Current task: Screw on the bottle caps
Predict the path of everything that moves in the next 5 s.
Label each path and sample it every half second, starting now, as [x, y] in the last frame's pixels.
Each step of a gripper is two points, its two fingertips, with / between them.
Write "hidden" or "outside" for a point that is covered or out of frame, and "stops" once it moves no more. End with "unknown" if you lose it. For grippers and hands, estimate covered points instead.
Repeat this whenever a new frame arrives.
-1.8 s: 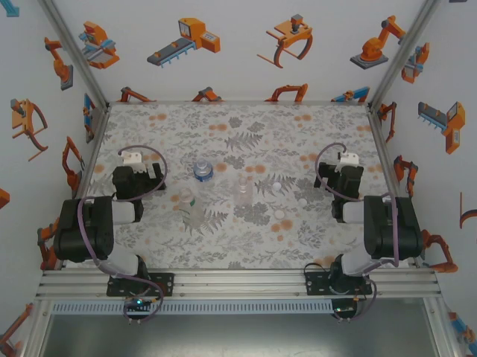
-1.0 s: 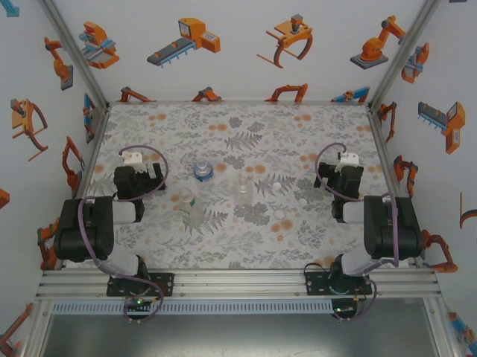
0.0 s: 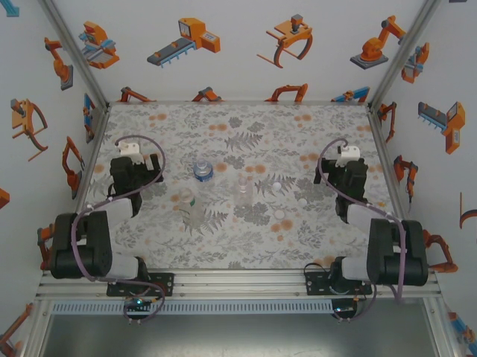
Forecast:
clear plastic bottle: [243, 191] [243, 191] [243, 191] [243, 191] [243, 191] [244, 187] [245, 181] [244, 163] [243, 154] [243, 151] [239, 148]
robot's left gripper: [134, 160]/[159, 157] [123, 142]/[150, 136] [130, 146]/[157, 146] [132, 148]/[158, 148] [133, 148]/[159, 148] [142, 147]/[167, 151] [174, 135]/[192, 148] [216, 138]/[224, 160] [245, 149]/[248, 167] [250, 153]/[252, 165] [250, 153]/[252, 165]
robot's right gripper: [320, 160]/[345, 161] [287, 160]/[307, 150] [253, 188]/[263, 168] [233, 188]/[241, 168] [231, 185]/[237, 171] [231, 183]/[236, 171] [238, 157]/[246, 149] [243, 133]/[252, 128] [243, 127]/[251, 123] stops

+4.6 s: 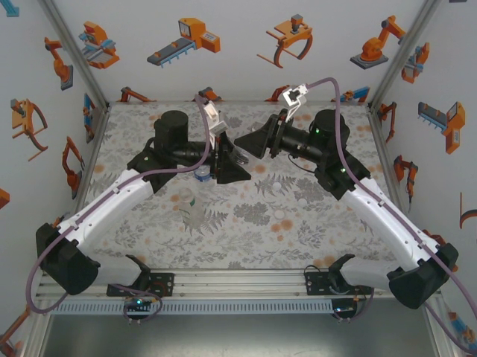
clear plastic bottle: [243, 150] [238, 147] [234, 144] [230, 142] [231, 143] [232, 143] [232, 143] [221, 144] [211, 145] stops
white and blue bottle cap: [302, 202] [302, 202] [302, 202] [302, 202] [302, 202] [302, 202] [302, 202] [280, 200] [256, 206] [249, 216] [249, 216]
robot's left gripper: [250, 153]/[252, 165] [249, 152]/[251, 164] [238, 150]/[242, 162] [231, 147]/[237, 159] [232, 148]/[237, 160] [233, 149]/[238, 160] [233, 149]/[238, 161] [225, 146]/[233, 157] [211, 146]/[220, 158] stops
robot's right gripper: [243, 125]/[250, 122] [243, 124]/[254, 120] [266, 122]/[283, 119] [276, 167]/[293, 168] [297, 191]/[309, 193] [296, 192]/[308, 193] [298, 192]/[307, 192] [286, 186]/[294, 186] [245, 195]/[254, 192] [240, 206]/[250, 203] [239, 203]/[250, 199]

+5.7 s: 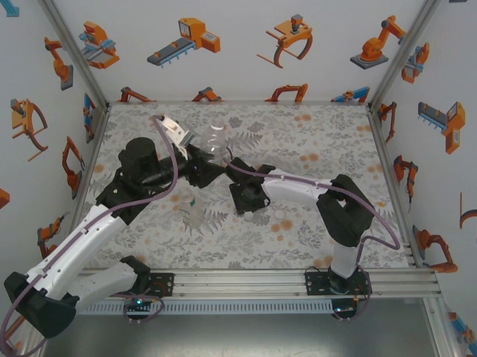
clear plastic bottle: [213, 144] [214, 144] [216, 144] [217, 144] [217, 144] [217, 144] [216, 144] [215, 144] [214, 145] [209, 147] [204, 149]
robot's right gripper: [238, 202]/[249, 200] [238, 203]/[249, 200] [240, 207]/[251, 204] [239, 205]/[250, 202] [237, 204]/[248, 201] [237, 204]/[248, 201] [238, 205]/[249, 203] [237, 206]/[243, 205] [242, 198]/[248, 200] [255, 197]/[265, 198] [239, 199]/[251, 196]

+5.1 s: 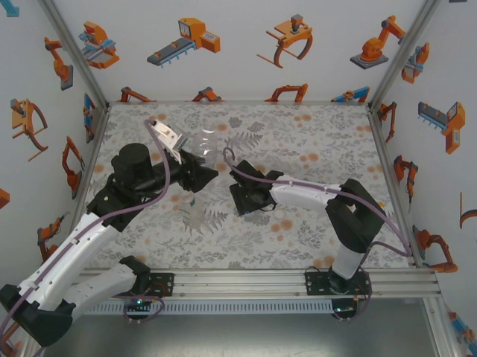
clear plastic bottle: [203, 150] [203, 150] [204, 150] [208, 158] [214, 172] [221, 187] [223, 191] [223, 193] stops
white and blue bottle cap: [247, 213] hidden hidden hidden hidden [250, 180] [250, 185] [250, 191] [248, 192] stops
robot's left gripper: [205, 151]/[215, 160] [205, 151]/[215, 160] [205, 151]/[215, 160] [209, 157]/[219, 168] [216, 171]/[221, 187] [222, 184]/[223, 202] [226, 191]/[226, 209] [226, 191]/[226, 209] [228, 192]/[227, 211] [228, 193]/[227, 212] [229, 197]/[228, 215]
robot's right gripper: [238, 201]/[250, 197] [238, 203]/[248, 200] [239, 203]/[247, 200] [243, 192]/[251, 189] [251, 175]/[258, 169] [247, 177]/[250, 166] [243, 189]/[244, 177] [246, 192]/[246, 180] [244, 193]/[245, 181] [245, 196]/[245, 183] [245, 201]/[244, 189]

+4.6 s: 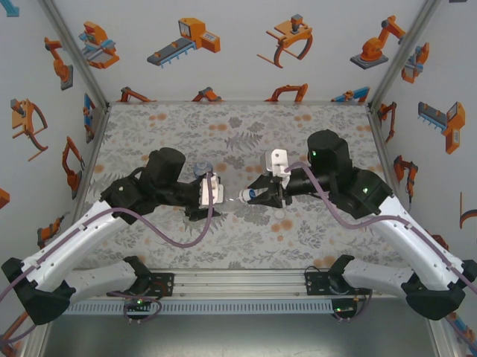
robot's left gripper: [229, 194]/[228, 212] [229, 197]/[228, 215] [227, 194]/[227, 212] [225, 188]/[227, 205] [230, 188]/[231, 207] [231, 192]/[231, 211] [232, 193]/[231, 212] [232, 194]/[231, 213] [232, 191]/[232, 209] [230, 185]/[232, 201] [239, 190]/[239, 208]
robot's right gripper: [245, 197]/[244, 184] [244, 200]/[244, 188] [245, 180]/[250, 178] [247, 170]/[254, 176] [244, 152]/[257, 154] [249, 190]/[251, 166] [251, 202]/[250, 183] [247, 198]/[246, 185] [245, 181]/[249, 173] [254, 166]/[260, 170] [252, 163]/[265, 154]

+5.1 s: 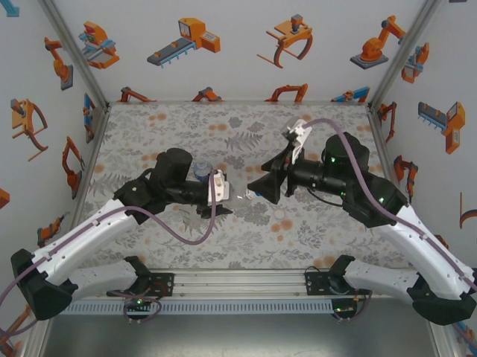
robot's left gripper: [239, 192]/[238, 210] [240, 197]/[238, 215] [240, 198]/[238, 216] [239, 189]/[239, 207] [239, 186]/[240, 202] [245, 188]/[244, 206] [240, 194]/[239, 212] [239, 195]/[238, 214] [239, 196]/[238, 214] [242, 183]/[244, 200] [248, 185]/[249, 202]
robot's right gripper: [250, 171]/[261, 156] [254, 204]/[253, 182] [251, 204]/[250, 191] [249, 178]/[255, 172] [258, 167]/[266, 171] [258, 173]/[269, 159] [254, 204]/[253, 183] [251, 205]/[249, 187] [248, 199]/[247, 187] [259, 165]/[266, 166] [262, 160]/[274, 158]

